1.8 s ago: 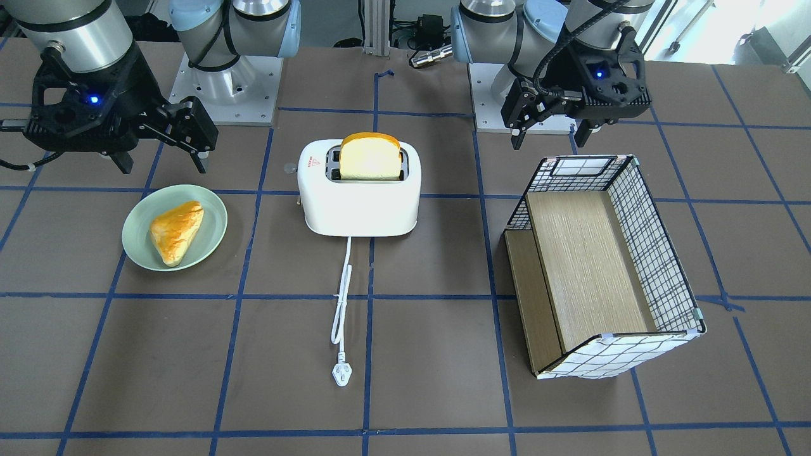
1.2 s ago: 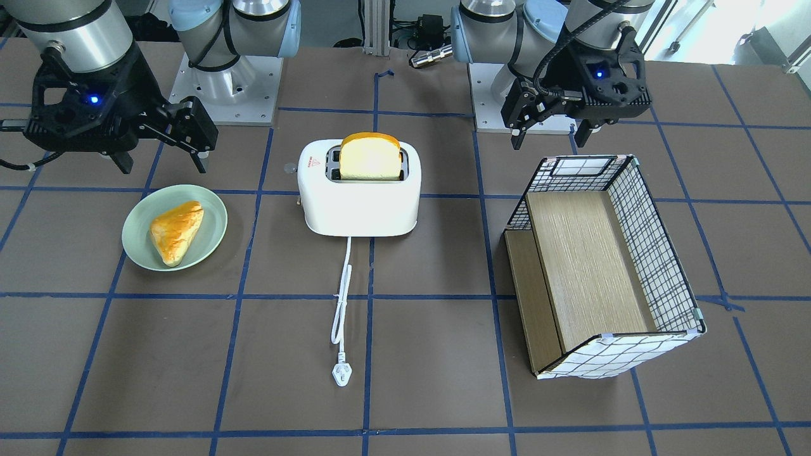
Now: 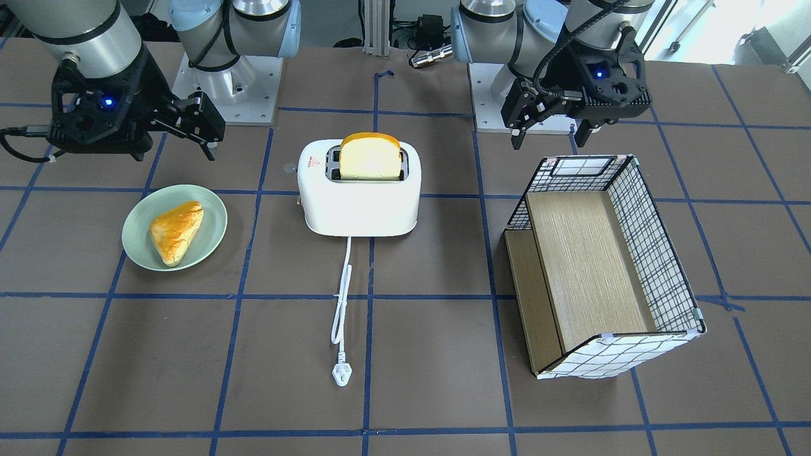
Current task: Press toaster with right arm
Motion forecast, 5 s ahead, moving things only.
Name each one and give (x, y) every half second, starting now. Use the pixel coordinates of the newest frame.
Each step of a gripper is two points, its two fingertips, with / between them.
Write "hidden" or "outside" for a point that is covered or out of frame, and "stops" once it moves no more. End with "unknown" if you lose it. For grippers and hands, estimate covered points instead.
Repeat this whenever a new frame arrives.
robot's right gripper: (218, 146)/(155, 145) (218, 116)/(194, 114) (226, 114)/(225, 113) (263, 135)/(263, 135) (277, 156)/(277, 156) (284, 170)/(284, 170) (286, 168)/(286, 168) (288, 163)/(288, 163) (289, 163)/(289, 163) (290, 165)/(290, 165) (291, 169)/(291, 169)

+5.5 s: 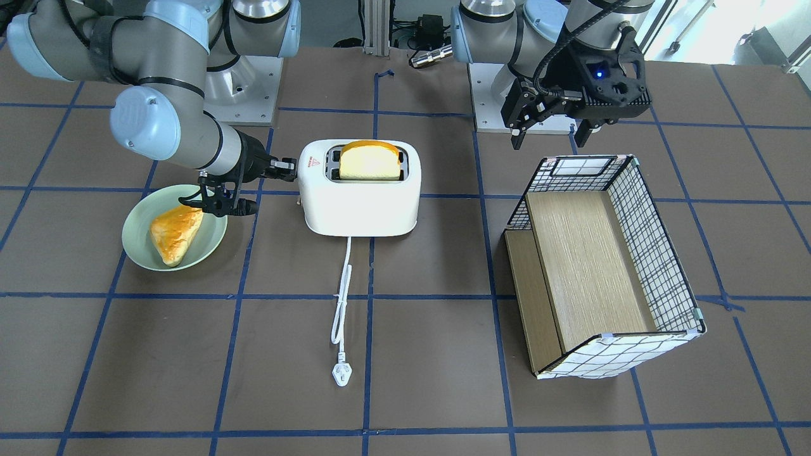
robot's right gripper: (291, 176)/(291, 176) (292, 179)/(292, 179) (295, 181)/(295, 181) (296, 184)/(295, 184) (290, 187)/(290, 187) (276, 179)/(276, 179) (236, 173)/(234, 173) (213, 177)/(178, 173) (193, 178)/(121, 179) (179, 169)/(102, 175) (185, 159)/(110, 160)

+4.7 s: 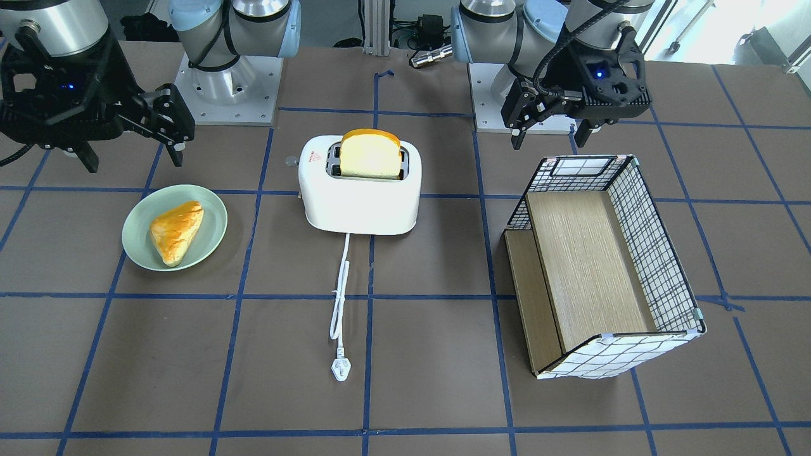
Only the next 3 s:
robot's right gripper: (178, 163)/(100, 168) (193, 159)/(121, 159) (199, 177)/(128, 178) (187, 191)/(114, 189) (187, 190)/(114, 189) (198, 163)/(129, 159) (196, 168)/(126, 164)

